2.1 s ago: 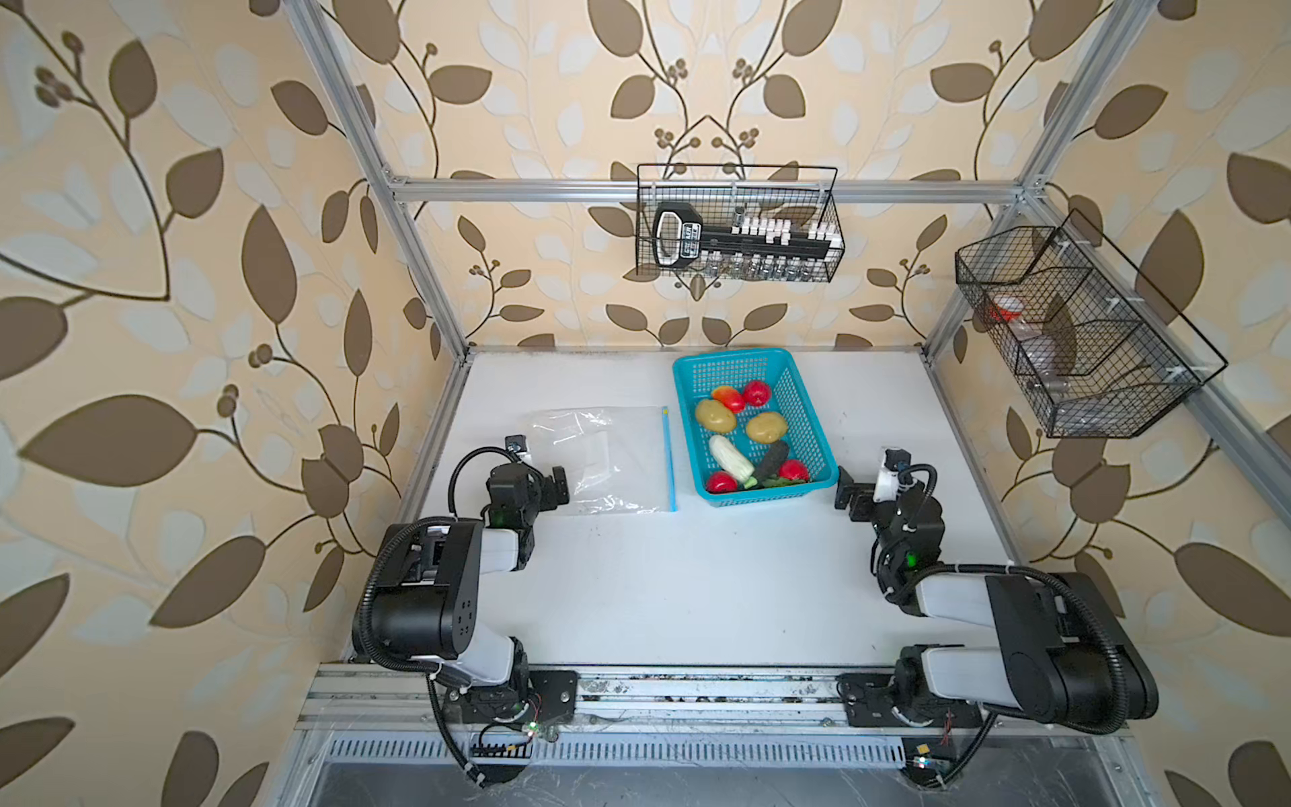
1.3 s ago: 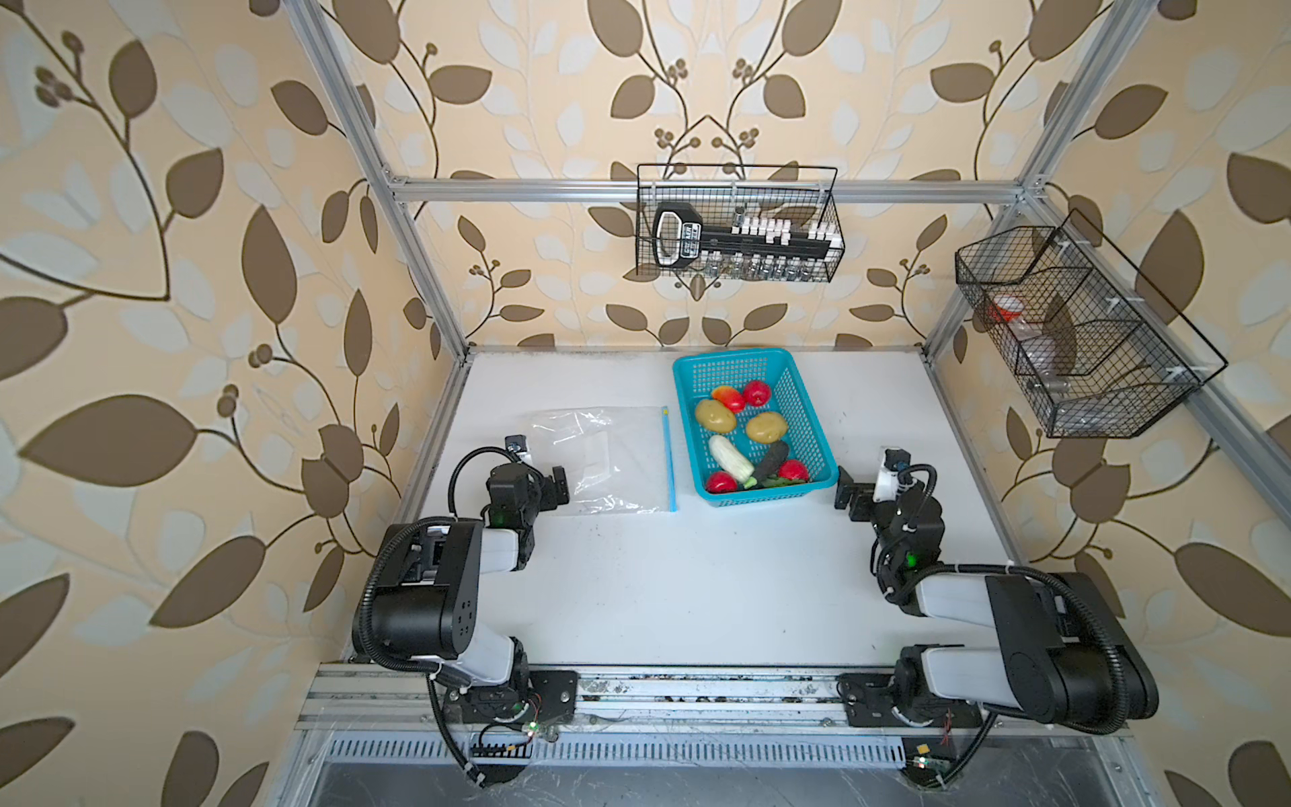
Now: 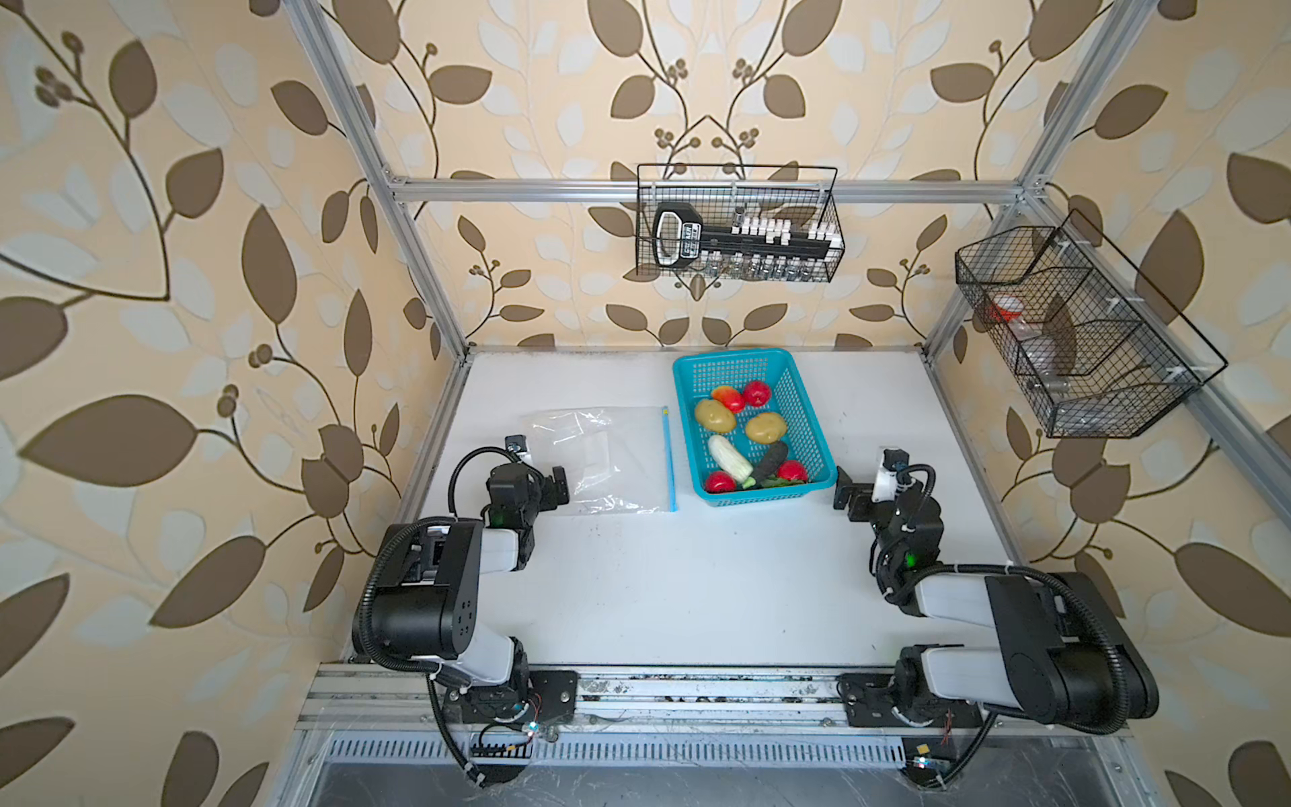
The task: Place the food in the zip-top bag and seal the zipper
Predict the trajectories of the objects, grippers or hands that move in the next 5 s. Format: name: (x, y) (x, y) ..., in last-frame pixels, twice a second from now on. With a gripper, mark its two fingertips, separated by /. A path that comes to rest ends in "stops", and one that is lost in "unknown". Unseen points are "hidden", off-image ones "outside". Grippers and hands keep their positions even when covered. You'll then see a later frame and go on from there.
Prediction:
left gripper: (561, 470)/(565, 500) (561, 470)/(565, 500) (555, 433)/(560, 464) (562, 403)/(568, 437) (594, 393)/(598, 428) (631, 404)/(631, 436) (657, 421)/(657, 451) (679, 437)/(679, 465) (685, 440)/(685, 466) (682, 445)/(680, 466) (673, 453)/(671, 466)

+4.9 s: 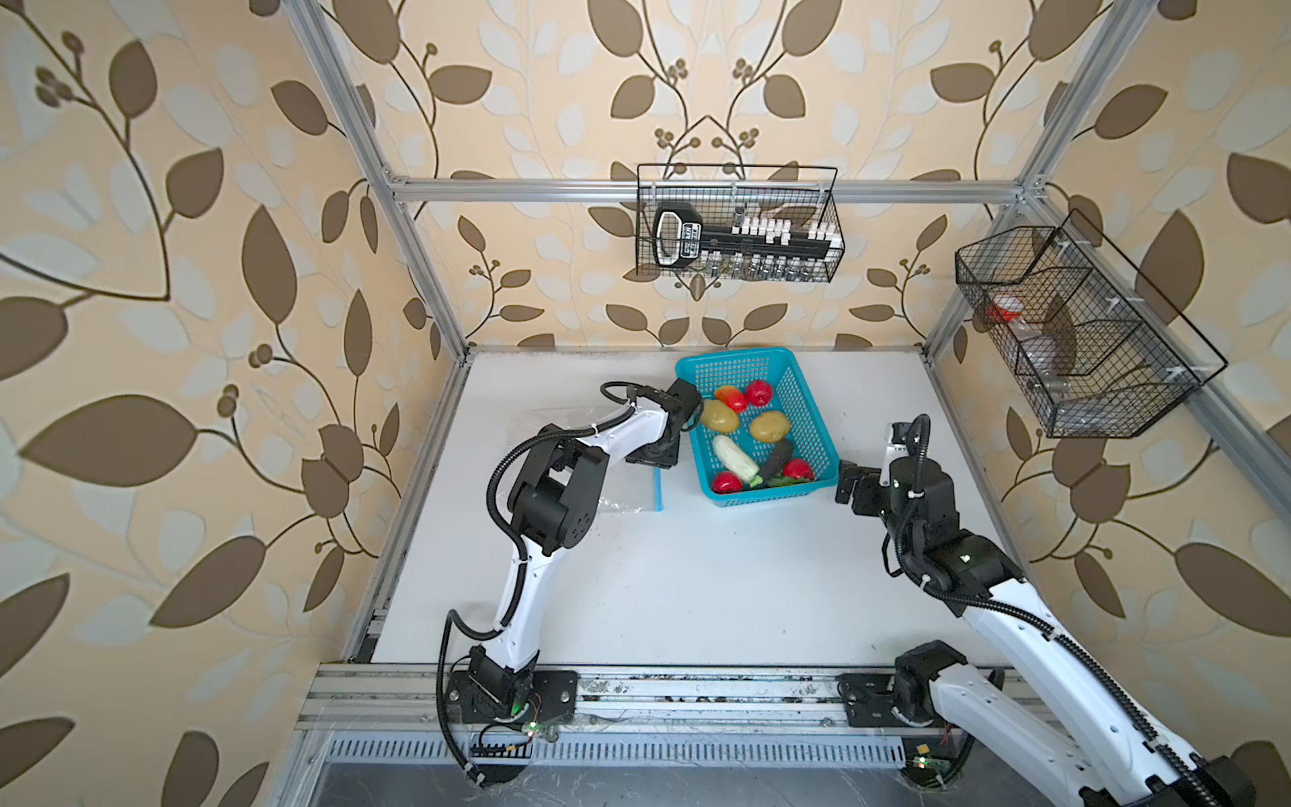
left gripper: (674, 452)/(672, 466) (670, 458)/(668, 464) (670, 458)/(668, 464) (665, 455)/(663, 461) (658, 455)/(655, 461) (649, 459)/(645, 465) (634, 475)/(630, 481) (622, 480)/(618, 486) stops
right gripper: (841, 462)/(837, 500) (841, 462)/(837, 500) (843, 462)/(839, 500) (840, 464)/(836, 502) (831, 468)/(829, 505) (822, 469)/(821, 504) (816, 451)/(813, 484) (812, 438)/(803, 475) (800, 413)/(788, 450) (769, 400)/(760, 431) (754, 389)/(748, 423)

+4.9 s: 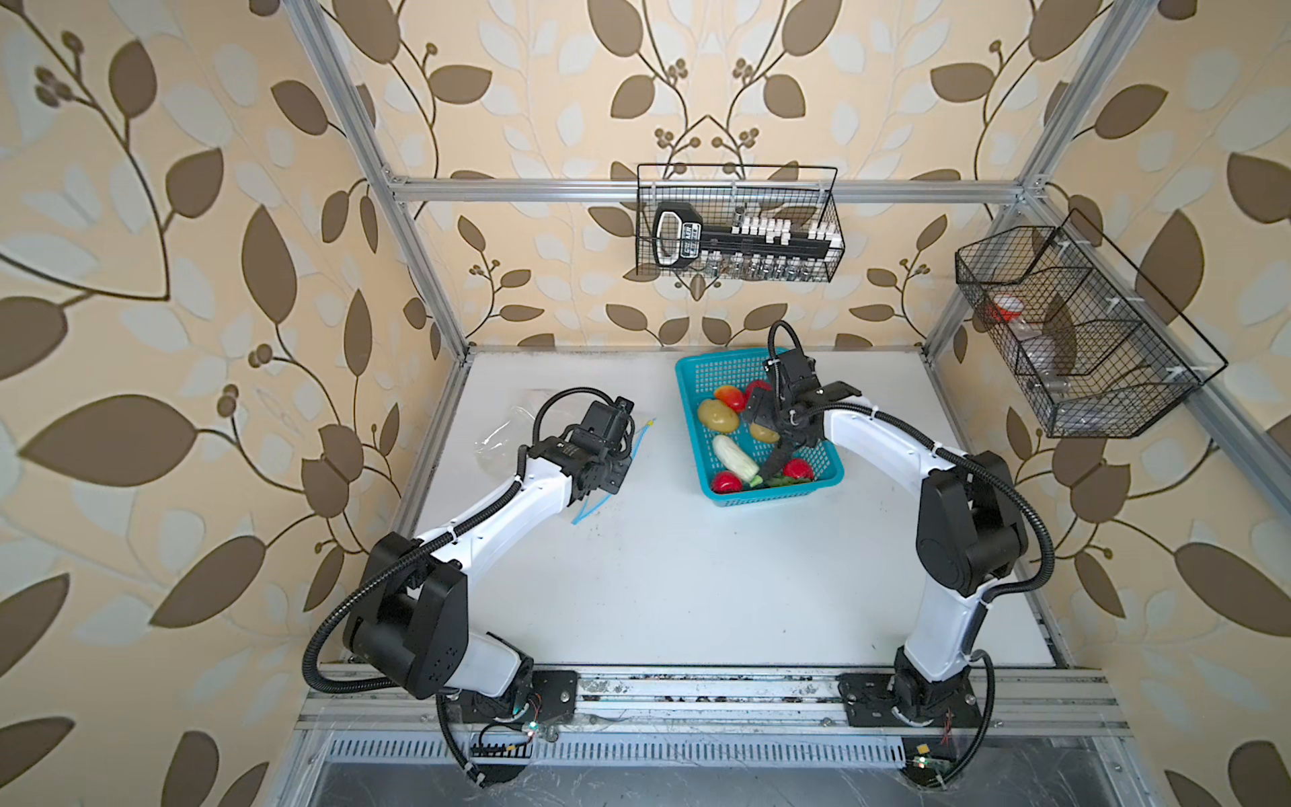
yellow potato: (769, 428) (769, 428) (767, 426) (764, 423) (762, 422) (762, 428) (756, 418) (735, 428) (728, 431) (742, 425) (756, 419)
right gripper: (752, 387)/(746, 422) (758, 397)/(755, 430) (756, 407)/(764, 441) (756, 408)/(770, 441) (756, 408)/(773, 438) (756, 406)/(773, 436) (756, 399)/(771, 428) (759, 399)/(773, 426) (757, 397)/(774, 423) (750, 391)/(772, 415) (742, 385)/(771, 407)

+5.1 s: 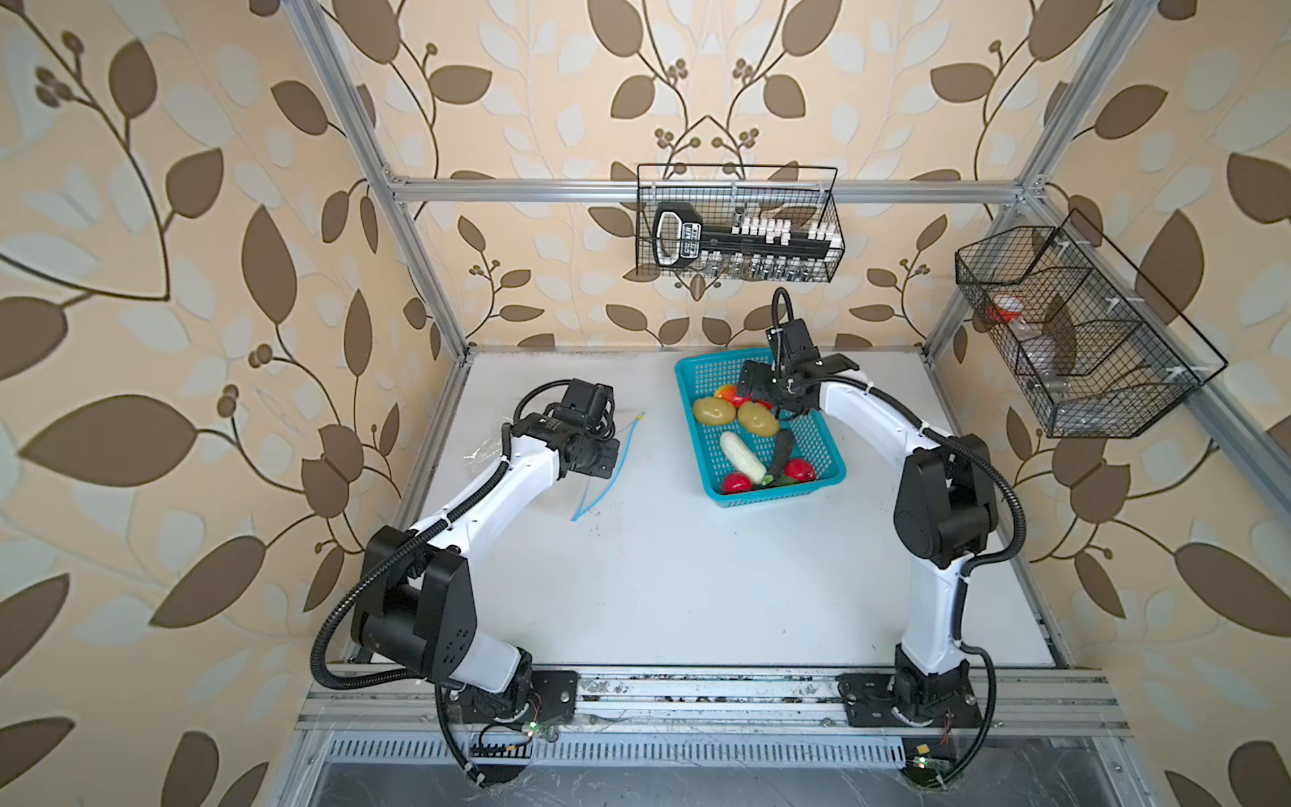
yellow potato: (758, 418) (758, 420) (758, 420) (758, 420) (762, 424) (767, 427) (772, 430) (769, 429) (755, 420) (730, 413) (695, 418)
left gripper: (611, 470)/(607, 476) (611, 470)/(607, 476) (611, 472)/(607, 478) (611, 474)/(607, 480) (611, 476)/(607, 482) (611, 477)/(607, 483) (611, 478)/(607, 484) (612, 475)/(608, 481) (616, 466)/(612, 472) (621, 454)/(617, 460) (624, 445)/(620, 451)
right gripper: (740, 383)/(771, 406) (736, 412)/(779, 418) (736, 430)/(779, 426) (734, 428)/(777, 426) (742, 428)/(777, 424) (747, 424)/(781, 427) (754, 419)/(786, 430) (752, 414)/(783, 431) (742, 401)/(767, 426) (719, 390)/(736, 422) (685, 394)/(700, 429)

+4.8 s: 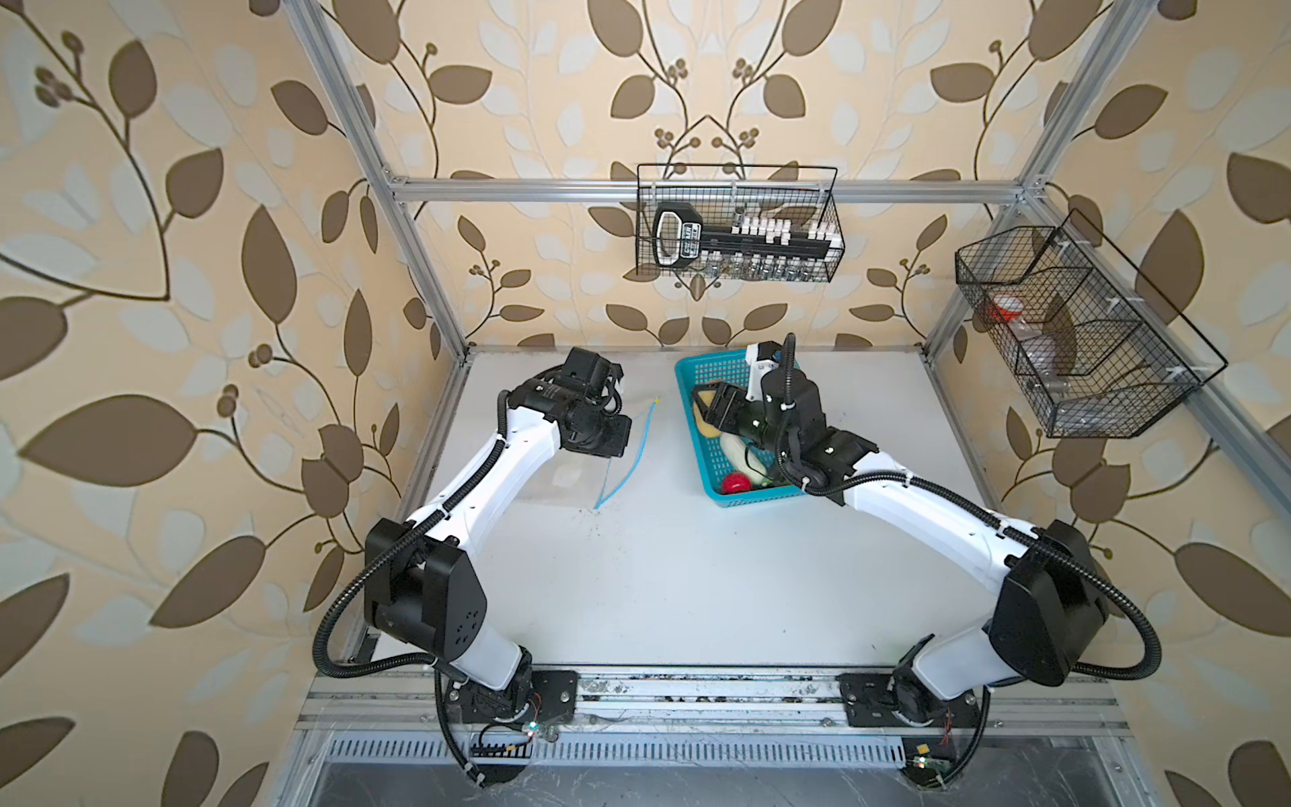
clear zip-top bag: (577, 452) (579, 450) (582, 447) (585, 445) (587, 443) (587, 442) (587, 431) (585, 428) (591, 430) stops
yellow potato: (708, 416) (677, 422) (650, 429) (644, 434) (640, 441) (639, 449) (634, 452) (630, 446) (621, 452) (604, 458) (580, 458)
left gripper: (623, 448)/(619, 454) (626, 440)/(622, 446) (627, 432)/(623, 438) (627, 423)/(623, 429) (626, 420)/(622, 426) (624, 418)/(620, 424) stops
right gripper: (698, 391)/(712, 426) (665, 398)/(681, 435) (638, 405)/(654, 443) (633, 411)/(648, 451) (630, 418)/(644, 457) (629, 423)/(643, 462) (624, 429)/(636, 464) (621, 418)/(624, 453) stops

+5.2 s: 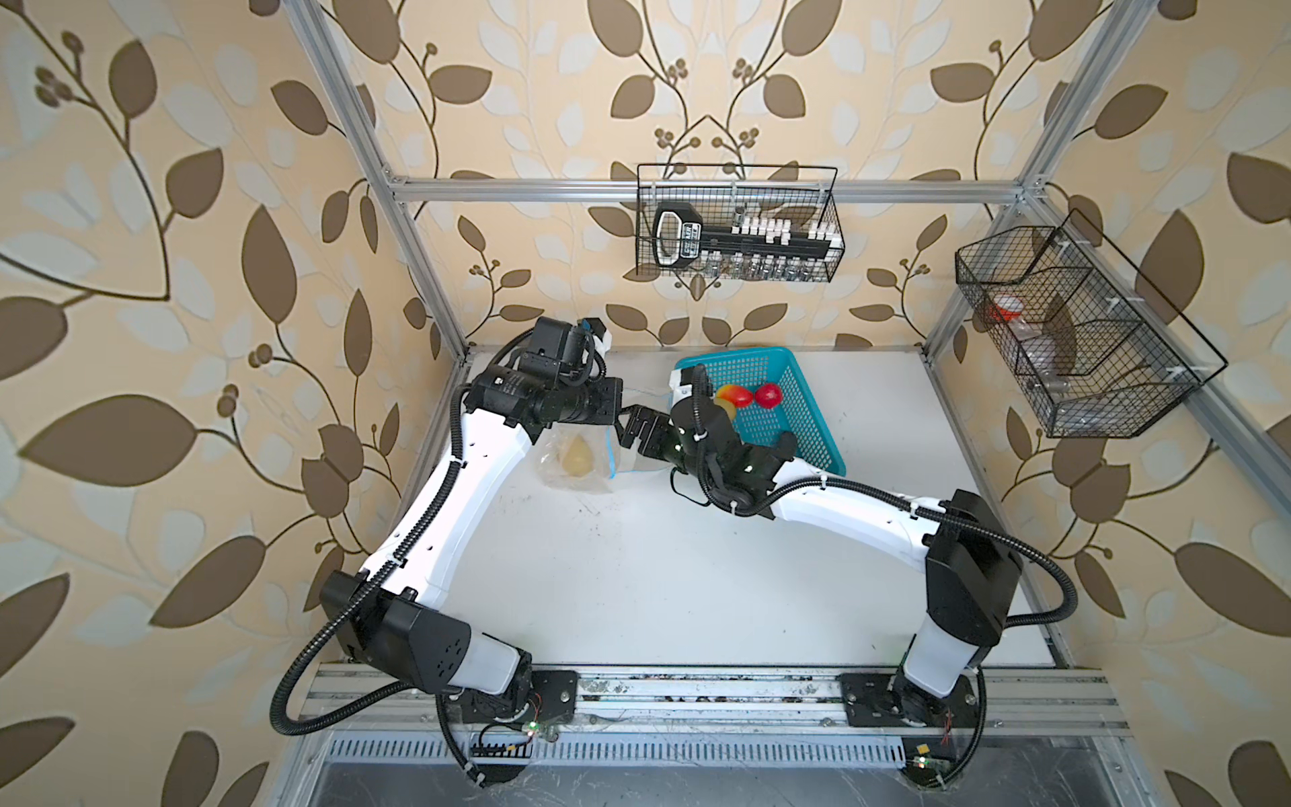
clear zip-top bag: (595, 434) (593, 432) (592, 437) (591, 443) (586, 450) (567, 450) (562, 454) (560, 454) (559, 455) (553, 454) (549, 454)
yellow potato: (577, 458) (567, 456) (563, 457) (557, 458) (551, 462) hidden hidden hidden hidden hidden hidden
left gripper: (615, 416)/(611, 422) (613, 422)/(609, 428) (611, 435)/(607, 441) (609, 450)/(605, 456) (602, 461)/(598, 468) (581, 454)/(577, 460) (577, 456)/(573, 462) (575, 456)/(571, 462) (574, 457)/(570, 463) (568, 456)/(564, 462) (563, 456)/(559, 462)
right gripper: (625, 410)/(621, 444) (631, 416)/(641, 448) (666, 420)/(671, 452) (701, 420)/(698, 452) (730, 419)/(724, 454) (728, 415)/(724, 449) (720, 408)/(724, 440) (716, 426)/(740, 450) (714, 442)/(758, 456) stops

